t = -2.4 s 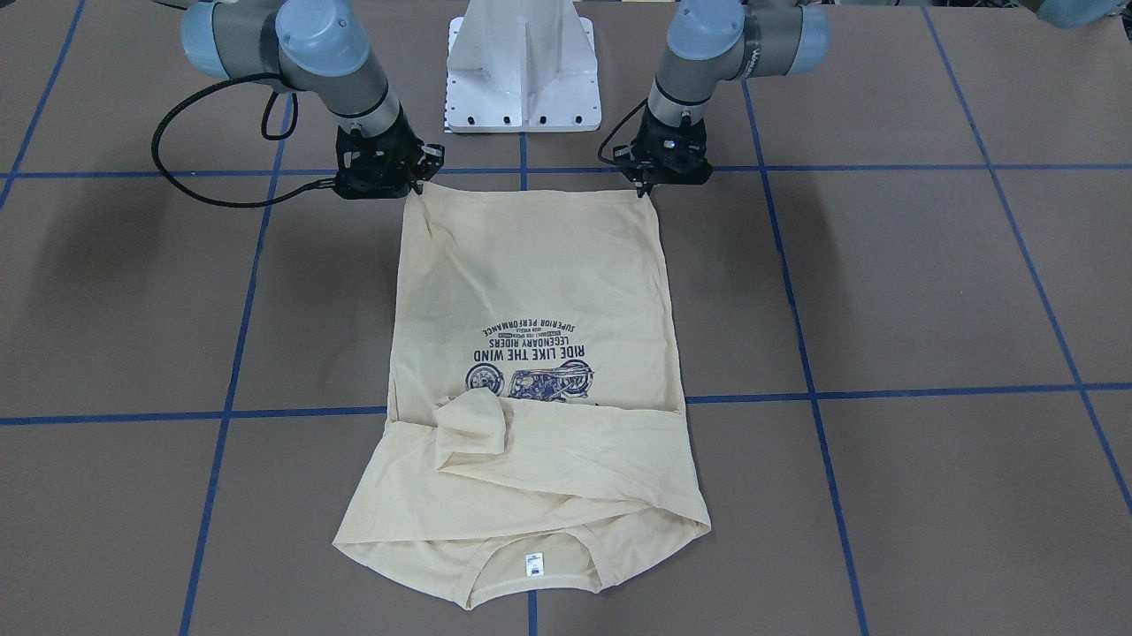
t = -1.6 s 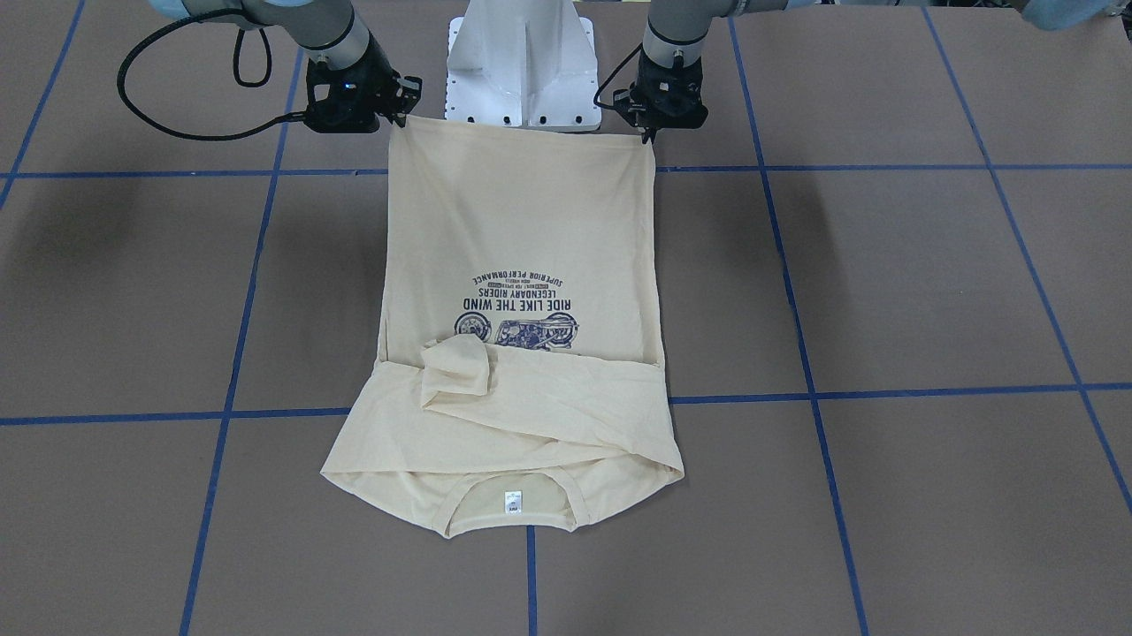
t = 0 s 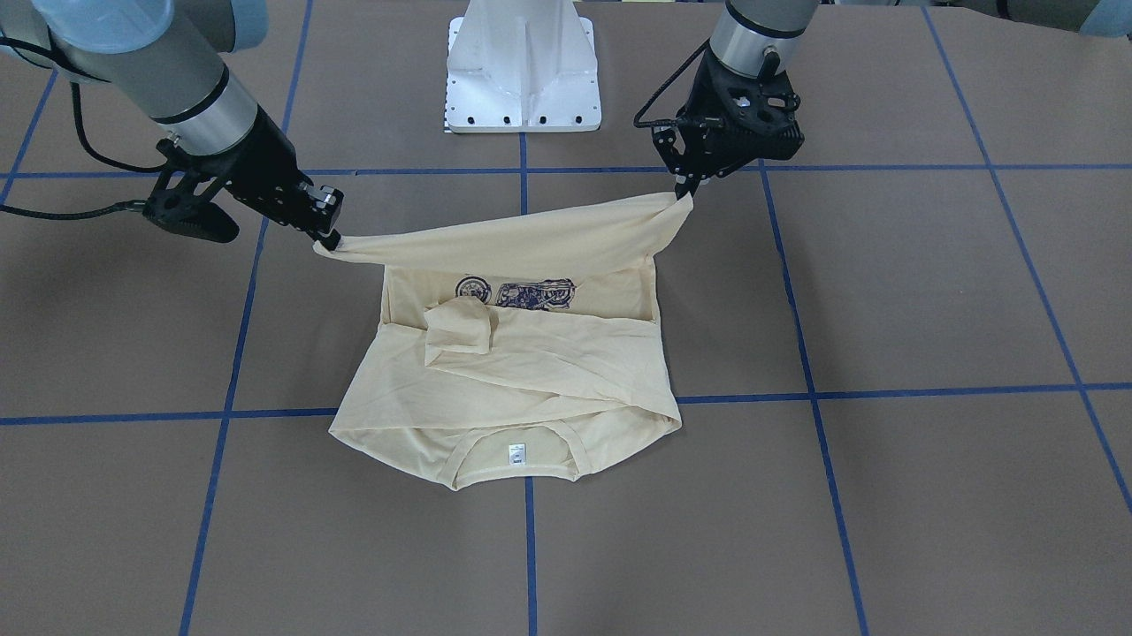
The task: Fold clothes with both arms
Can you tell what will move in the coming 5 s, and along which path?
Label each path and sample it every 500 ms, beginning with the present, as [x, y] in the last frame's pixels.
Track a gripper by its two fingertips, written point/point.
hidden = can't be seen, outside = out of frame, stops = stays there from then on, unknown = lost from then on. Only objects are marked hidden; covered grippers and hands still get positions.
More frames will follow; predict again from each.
cream printed T-shirt: [511, 350] [511, 362] [512, 371] stops
robot's left gripper: [683, 197]/[681, 197] [697, 260]/[695, 260] [694, 314]/[693, 314] [687, 385]/[685, 385] [689, 409]/[688, 409] [679, 417]/[677, 417] [671, 413]/[670, 413] [677, 407]/[649, 406] [711, 401]/[646, 395] [720, 379]/[653, 372] [719, 372]/[651, 365]
robot's right gripper: [338, 242]/[336, 241] [320, 298]/[318, 297] [348, 369]/[346, 369] [352, 410]/[349, 410] [354, 443]/[351, 442] [365, 444]/[363, 444] [377, 437]/[374, 437] [381, 445]/[356, 437] [401, 415]/[343, 401] [409, 348]/[355, 336] [421, 323]/[368, 313]

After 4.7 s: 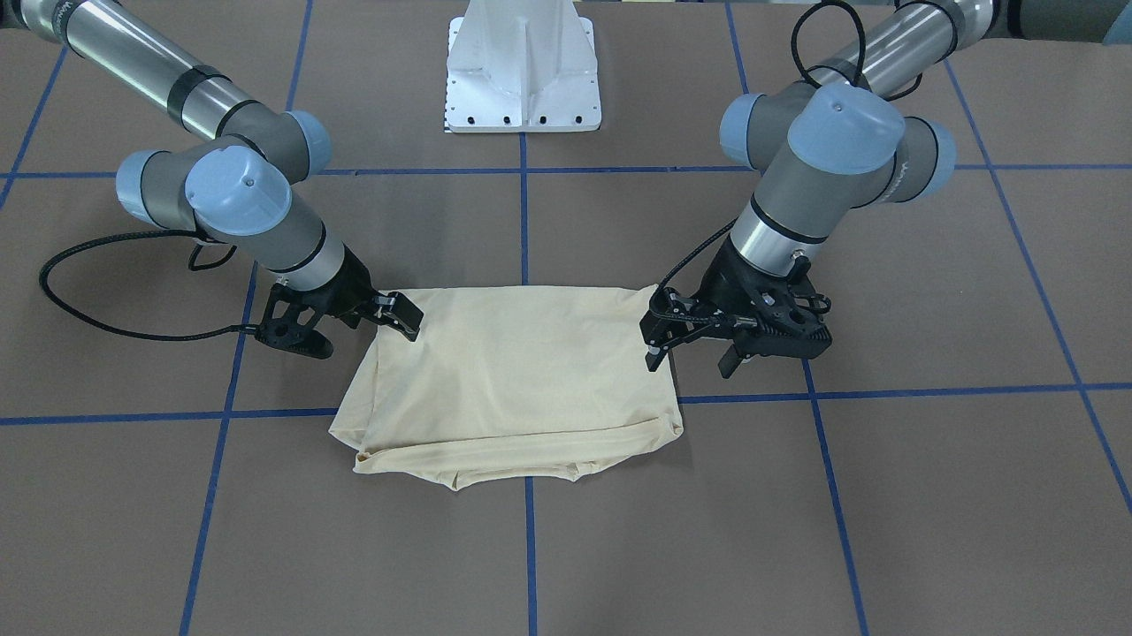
cream printed T-shirt: [516, 378] [516, 378] [516, 378] [518, 377] [517, 355] [514, 301] [525, 264] stops
robot's left gripper: [719, 374]/[652, 367] [719, 372]/[651, 365] [719, 372]/[651, 366] [719, 373]/[651, 366] [719, 372]/[651, 366] [721, 373]/[654, 367] [722, 374]/[655, 367] [719, 355]/[655, 348] [702, 326]/[648, 321] [695, 313]/[648, 309] [686, 307]/[647, 303]
robot's right gripper: [414, 337]/[360, 326] [423, 320]/[369, 309] [417, 311]/[383, 303] [403, 302]/[402, 302] [438, 236]/[437, 235] [491, 155]/[491, 155] [528, 112]/[517, 110] [526, 175]/[476, 167] [505, 222]/[448, 217] stops

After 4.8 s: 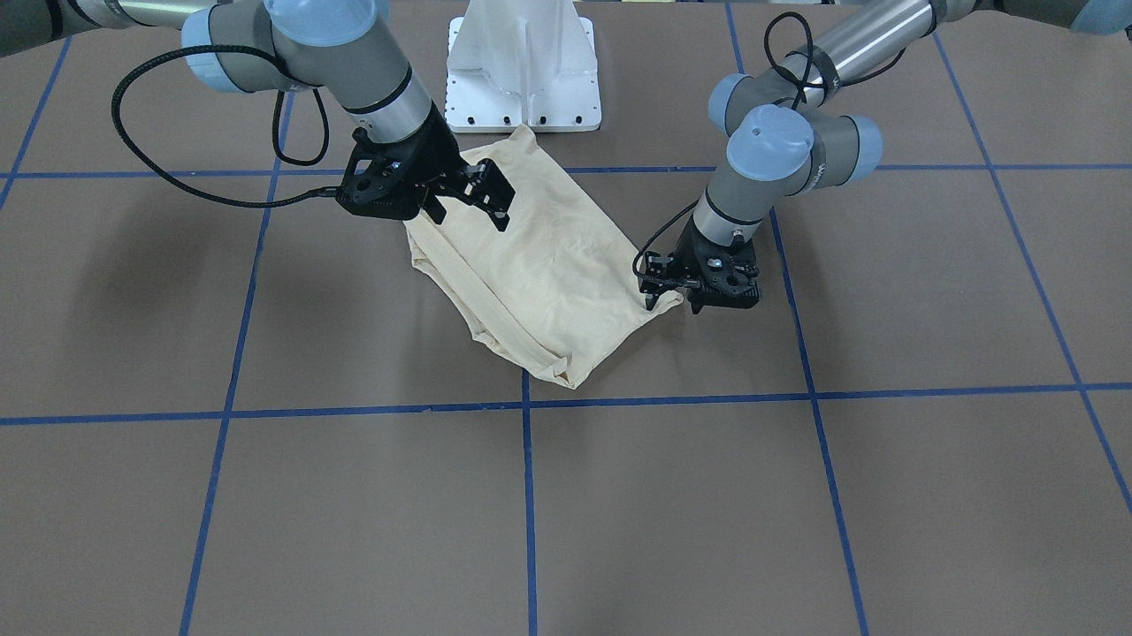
cream printed T-shirt: [527, 256] [527, 256] [527, 256] [527, 256] [527, 256] [522, 267] [517, 281] [530, 311] [543, 340] [549, 353] [550, 353]
robot's left gripper: [692, 310]/[649, 306] [680, 302]/[643, 298] [675, 293]/[644, 290] [658, 287]/[656, 287] [656, 288]/[655, 288] [645, 325]/[643, 325] [606, 372]/[604, 372] [588, 425]/[587, 425] [625, 466]/[624, 466] [684, 487]/[653, 488] [744, 432]/[676, 422]
robot's right gripper: [503, 227]/[445, 221] [503, 227]/[445, 221] [503, 227]/[445, 221] [501, 228]/[443, 222] [499, 230]/[441, 224] [493, 233]/[436, 226] [480, 241]/[423, 232] [471, 248]/[414, 238] [468, 251]/[412, 241] [465, 252]/[408, 242] [481, 237]/[421, 239]

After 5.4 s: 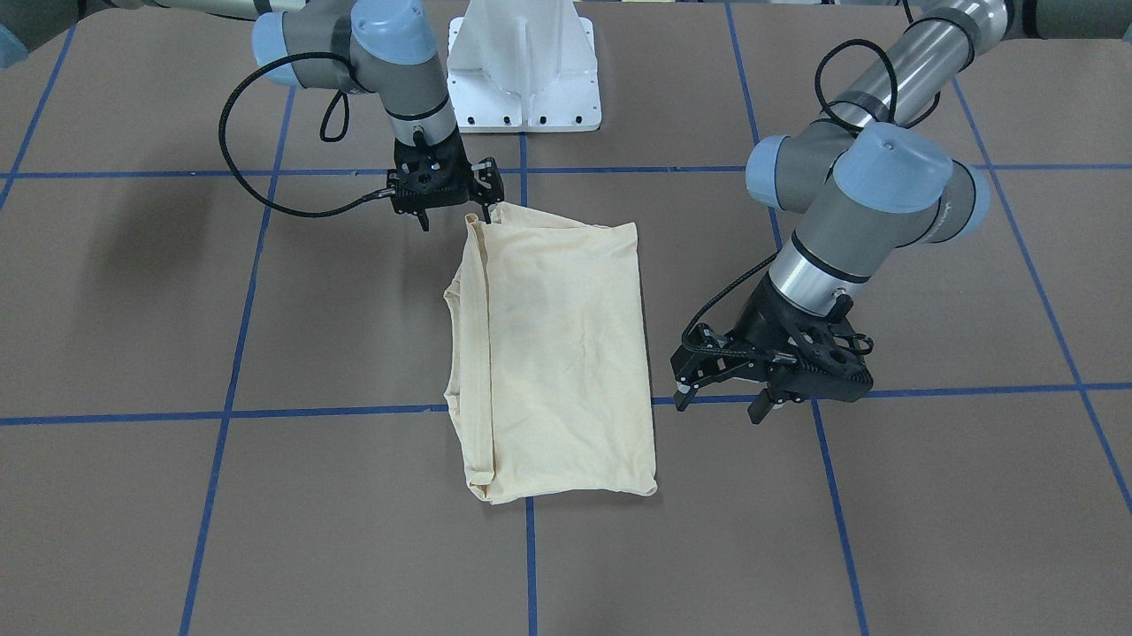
robot's right gripper: [486, 221]/[430, 228] [483, 223]/[441, 229] [474, 230]/[452, 234] [471, 230]/[458, 232] [466, 229]/[464, 230] [460, 229]/[458, 229] [451, 231]/[449, 231] [451, 226]/[449, 226] [464, 228]/[427, 234] [468, 250]/[408, 260] [481, 272]/[422, 284]

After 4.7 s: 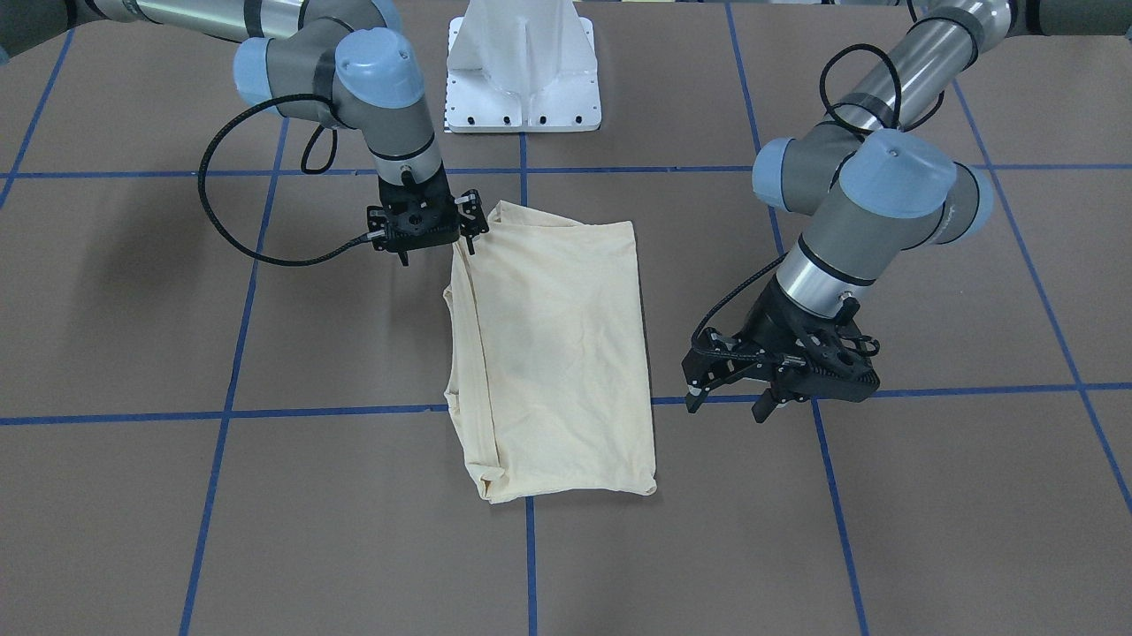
robot's right gripper: [475, 260]/[415, 271] [479, 275]/[420, 286] [471, 280]/[413, 291] [465, 284]/[405, 294] [448, 295]/[388, 303] [432, 303]/[370, 312] [448, 309]/[385, 322] [469, 317]/[408, 331] [476, 312]/[416, 327] [468, 314]/[409, 328] [457, 321]/[397, 334]

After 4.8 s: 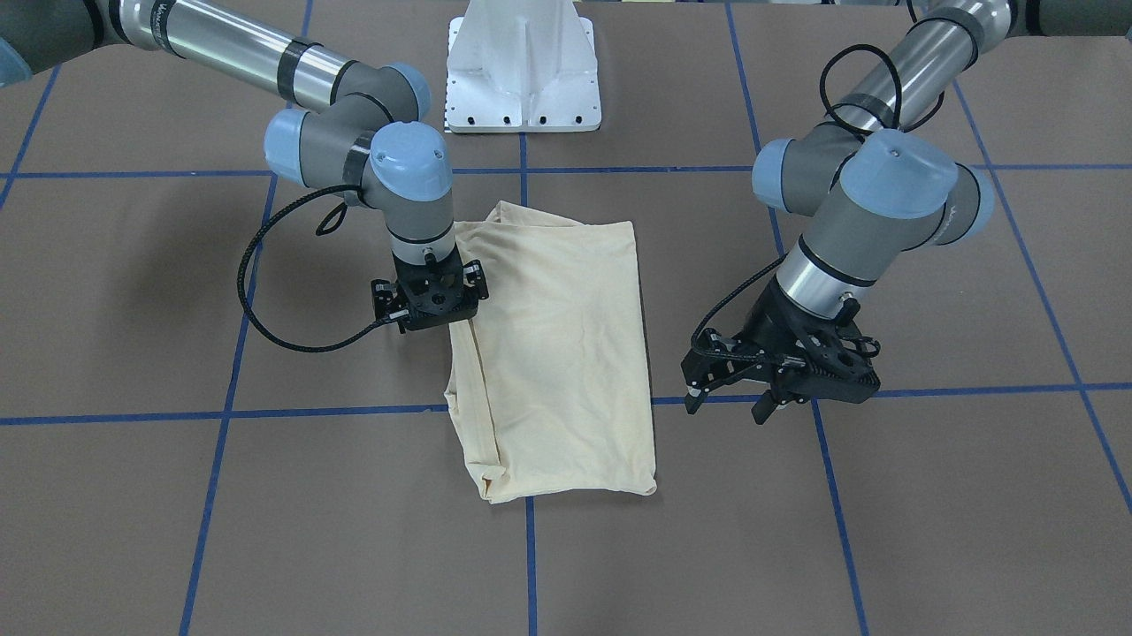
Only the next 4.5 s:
robot's right gripper: [464, 316]/[405, 330] [434, 330]/[373, 342] [403, 347]/[338, 359] [453, 378]/[386, 393] [503, 415]/[435, 433] [505, 429]/[440, 446] [489, 456]/[423, 472] [459, 475]/[391, 492] [412, 497]/[339, 520] [443, 476]/[372, 501]

